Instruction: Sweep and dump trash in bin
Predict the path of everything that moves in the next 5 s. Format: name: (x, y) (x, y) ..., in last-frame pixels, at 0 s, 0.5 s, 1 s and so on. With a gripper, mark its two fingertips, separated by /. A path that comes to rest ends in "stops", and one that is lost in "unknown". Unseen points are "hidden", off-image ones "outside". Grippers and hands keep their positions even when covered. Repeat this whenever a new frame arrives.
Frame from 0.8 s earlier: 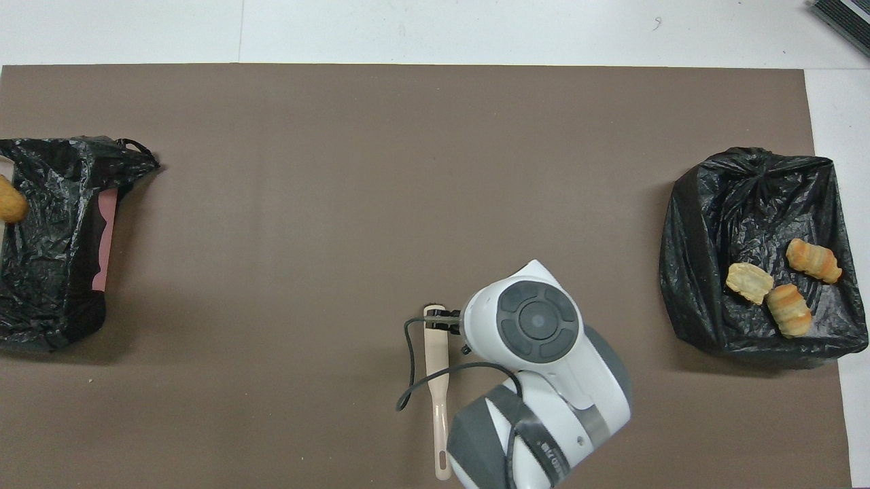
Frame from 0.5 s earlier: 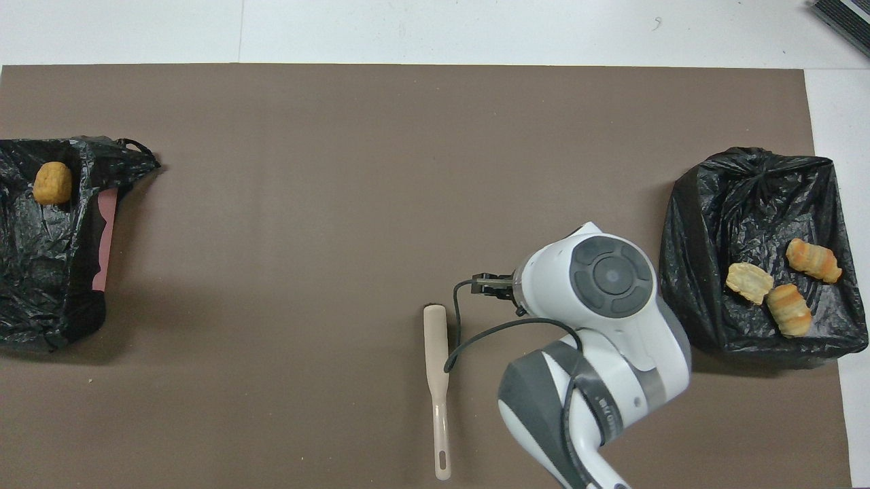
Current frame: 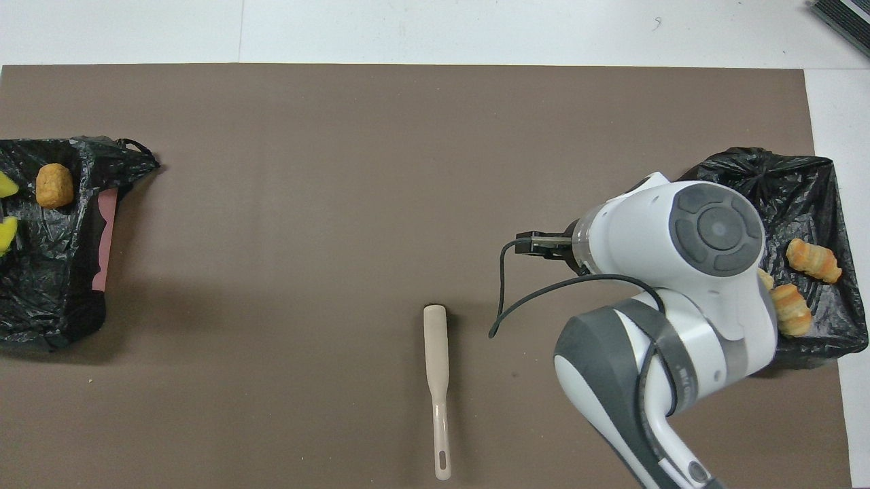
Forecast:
beige dustpan: hidden hidden (5, 220) (73, 234) (189, 252) (279, 235) (367, 219) (427, 223) (446, 221) stops
robot's left gripper: outside outside outside outside (92, 269)/(89, 246) (203, 284)/(190, 266) (329, 281)/(311, 272) (418, 280)/(401, 277) (454, 264)/(416, 259) (373, 214)/(320, 208) (268, 183)/(214, 171)
robot's right gripper: (590, 252)/(532, 246) (667, 230)/(603, 222) (770, 217)/(700, 212) (856, 227)/(778, 222) (865, 229)/(787, 224) (861, 229)/(783, 225) (862, 231)/(785, 226) (869, 238)/(792, 237) outside/(794, 247) stops

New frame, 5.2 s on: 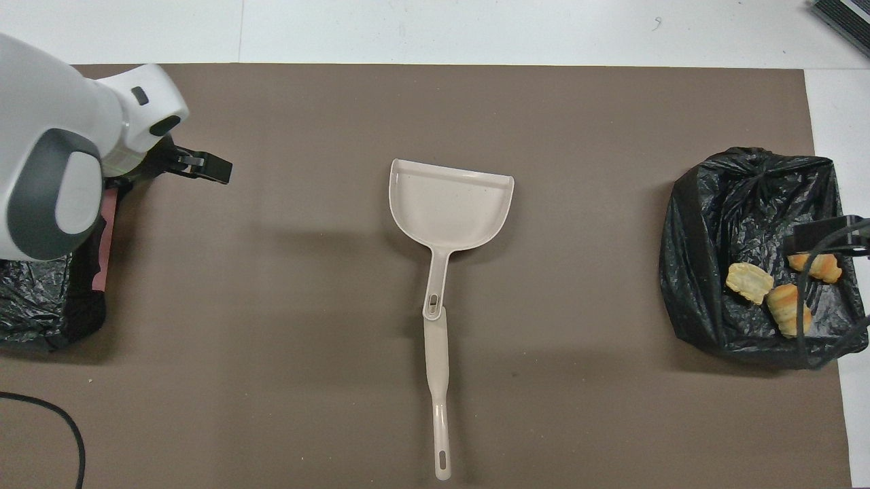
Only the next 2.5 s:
robot's left gripper: (225, 176)/(168, 166) (131, 189)/(64, 184) (104, 238)/(33, 236) (91, 258)/(17, 258) (99, 249)/(26, 248) (101, 249)/(28, 248)

